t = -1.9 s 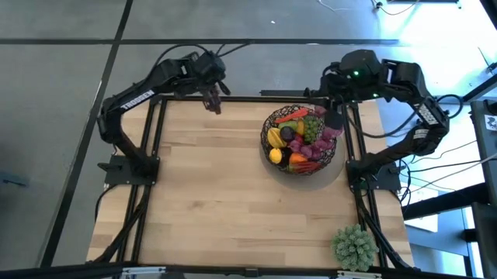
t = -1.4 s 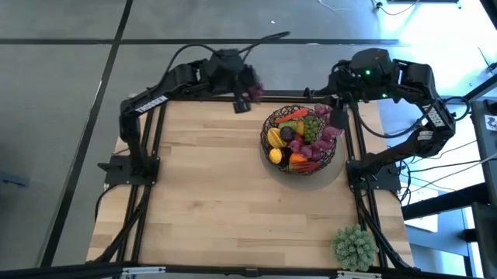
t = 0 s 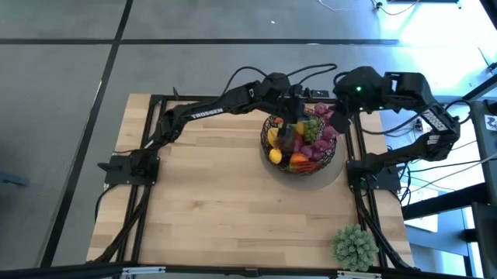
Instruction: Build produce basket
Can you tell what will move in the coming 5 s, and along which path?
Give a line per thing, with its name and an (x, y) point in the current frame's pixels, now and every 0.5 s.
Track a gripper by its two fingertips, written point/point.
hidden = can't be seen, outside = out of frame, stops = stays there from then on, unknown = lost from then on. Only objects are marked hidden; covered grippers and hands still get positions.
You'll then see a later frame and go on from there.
small green leaf: hidden hidden hidden hidden hidden hidden hidden (189, 104) (177, 114) (171, 126) (166, 137)
robot's left gripper: (310, 119)/(310, 119) (300, 112)/(300, 112) (264, 91)/(264, 91) (247, 83)/(247, 83) (220, 88)/(220, 88) (204, 93)/(204, 93) (204, 99)/(204, 99) (190, 100)/(190, 100) (177, 109)/(177, 109) (170, 122)/(170, 122) (160, 135)/(160, 135)
robot's right gripper: (330, 108)/(332, 104) (326, 112)/(329, 108) (312, 120)/(314, 115) (295, 127)/(296, 121) (295, 133)/(296, 126) (302, 125)/(302, 124) (303, 121)/(303, 121) (321, 116)/(321, 116) (332, 124)/(332, 124) (334, 135)/(334, 135) (331, 137)/(331, 137)

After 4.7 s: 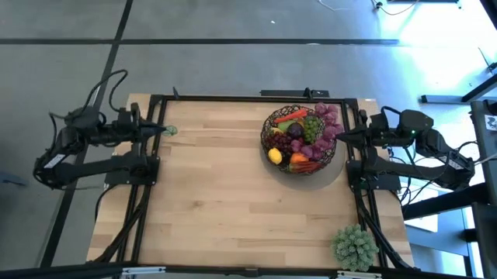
small green leaf: (169, 131) (164, 140) (175, 143) (193, 147) (197, 155) stops
robot's left gripper: (168, 127)/(168, 127) (161, 138)/(161, 138) (172, 140)/(172, 140) (189, 145)/(189, 145) (197, 156)/(197, 156) stops
robot's right gripper: (334, 137)/(334, 137) (327, 139)/(327, 139) (317, 143)/(317, 143) (313, 147)/(313, 147) (308, 154)/(308, 154) (309, 163)/(309, 163) stops

